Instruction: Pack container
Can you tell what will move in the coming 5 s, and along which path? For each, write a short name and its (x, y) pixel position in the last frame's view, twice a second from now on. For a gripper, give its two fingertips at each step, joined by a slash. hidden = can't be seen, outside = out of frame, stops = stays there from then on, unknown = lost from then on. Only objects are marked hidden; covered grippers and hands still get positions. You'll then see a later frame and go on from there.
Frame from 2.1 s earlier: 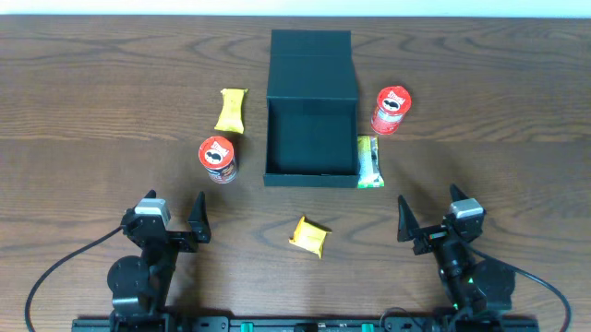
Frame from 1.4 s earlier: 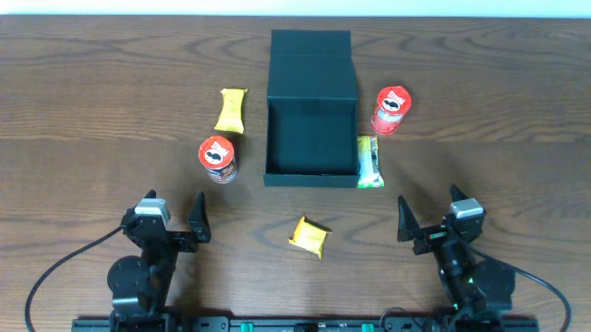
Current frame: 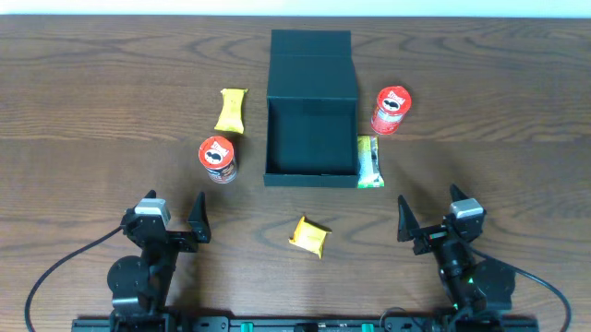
brown Pringles can with red lid: (218, 160) (218, 160) (218, 160) (218, 160) (218, 160) (218, 160) (219, 160) (223, 166) (243, 157) (276, 136) (313, 125)
left gripper: (152, 191)/(202, 192) (122, 166)/(181, 166) (119, 129)/(161, 112) (184, 131)/(189, 101) (191, 141)/(222, 132) (194, 151)/(241, 153) (197, 156)/(238, 157) (202, 161)/(237, 160) (222, 155)/(252, 145) (256, 139)/(278, 121) (292, 127)/(312, 112)
right gripper: (401, 196)/(452, 184) (442, 170)/(504, 168) (466, 140)/(513, 129) (423, 143)/(430, 108) (418, 145)/(428, 113) stops

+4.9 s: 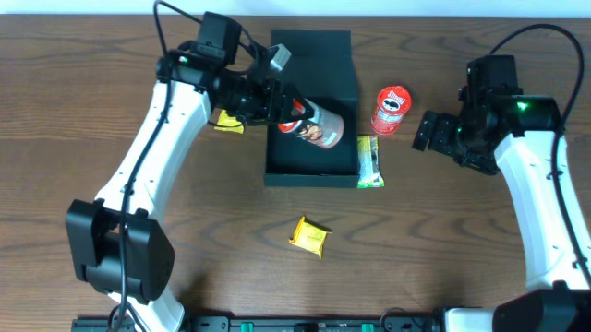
brown Pringles can with red lid: (312, 124) (316, 132) (328, 143) (331, 143) (334, 144) (337, 144) (332, 145) (325, 147) (310, 150) stops
left gripper: (292, 125)/(311, 111) (295, 133)/(314, 118) (297, 144)/(324, 125) (276, 140)/(299, 122) (255, 135)/(273, 119) (235, 131)/(248, 116) (250, 133)/(262, 122) (262, 135)/(274, 127) (265, 137)/(277, 129) (276, 145)/(288, 139) (285, 147)/(297, 141)
right gripper: (416, 147)/(427, 115) (416, 147)/(427, 115) (416, 147)/(427, 115) (405, 141)/(413, 117) (395, 135)/(400, 120) (384, 129)/(387, 122) (364, 132)/(366, 125) (344, 134)/(346, 129) (333, 139)/(335, 134) (337, 145)/(338, 141) (334, 144)/(335, 139)

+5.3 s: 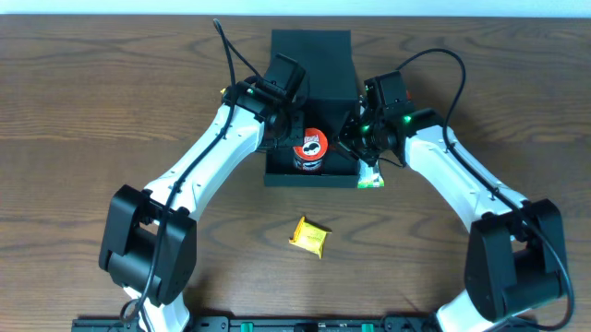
left gripper: (290, 148)/(302, 142) (269, 147)/(283, 141) (240, 130)/(245, 107) (235, 126)/(237, 99) stops
right gripper: (332, 143)/(333, 138) (351, 147)/(353, 141) (336, 146)/(337, 141) (329, 146)/(330, 142) (326, 146)/(327, 142) (320, 145)/(321, 141) (319, 146)/(320, 142) (319, 147)/(320, 142) (328, 145)/(329, 141) (342, 143)/(343, 139) (347, 142)/(348, 138)

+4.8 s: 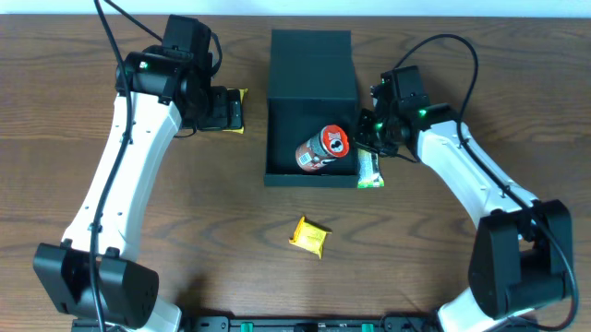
brown Pringles can with red lid: (322, 148) (299, 149) (297, 149) stops
right gripper: (349, 142)/(350, 137) (345, 143)/(346, 138) (315, 142)/(316, 137) (315, 143)/(316, 139) (319, 146)/(320, 141) (323, 148)/(324, 144) (321, 145)/(322, 140) (313, 143)/(314, 139) (312, 147)/(313, 143) (321, 150)/(322, 146) (326, 150)/(327, 145)

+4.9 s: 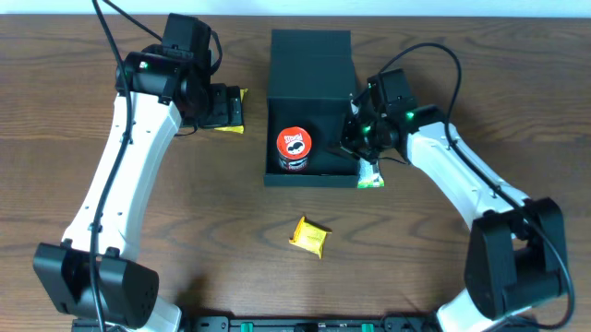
brown Pringles can with red lid: (294, 149) (294, 149) (294, 149) (294, 149) (295, 149) (298, 149) (301, 149) (306, 149) (322, 153) (323, 141) (323, 142)
right gripper: (328, 150)/(329, 146) (313, 147)/(314, 143) (305, 147)/(306, 142) (305, 148)/(306, 144) (306, 149)/(307, 145) (309, 149)/(310, 144) (312, 149)/(312, 144) (319, 151)/(319, 147) (337, 148)/(338, 143) (352, 126)/(356, 101) (368, 114)/(395, 113)

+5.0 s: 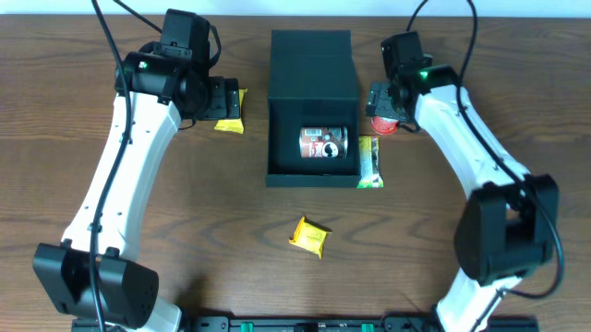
brown Pringles can with red lid: (323, 142) (324, 148) (323, 145) (323, 138) (323, 140) (323, 142) (323, 143) (324, 146) (328, 159) stops
red Pringles can: (391, 110) (392, 109) (392, 109) (392, 110) (386, 106) (378, 103) (360, 106) (332, 105) (316, 121) (308, 118) (295, 118)
right gripper: (368, 114)/(395, 113) (366, 105)/(409, 109) (371, 108)/(409, 113) (373, 110)/(408, 113) (373, 98)/(404, 106) (372, 89)/(399, 101) (362, 87)/(387, 108) (337, 85)/(362, 108) (323, 103)/(343, 127) (319, 99)/(334, 122) (311, 103)/(318, 110)

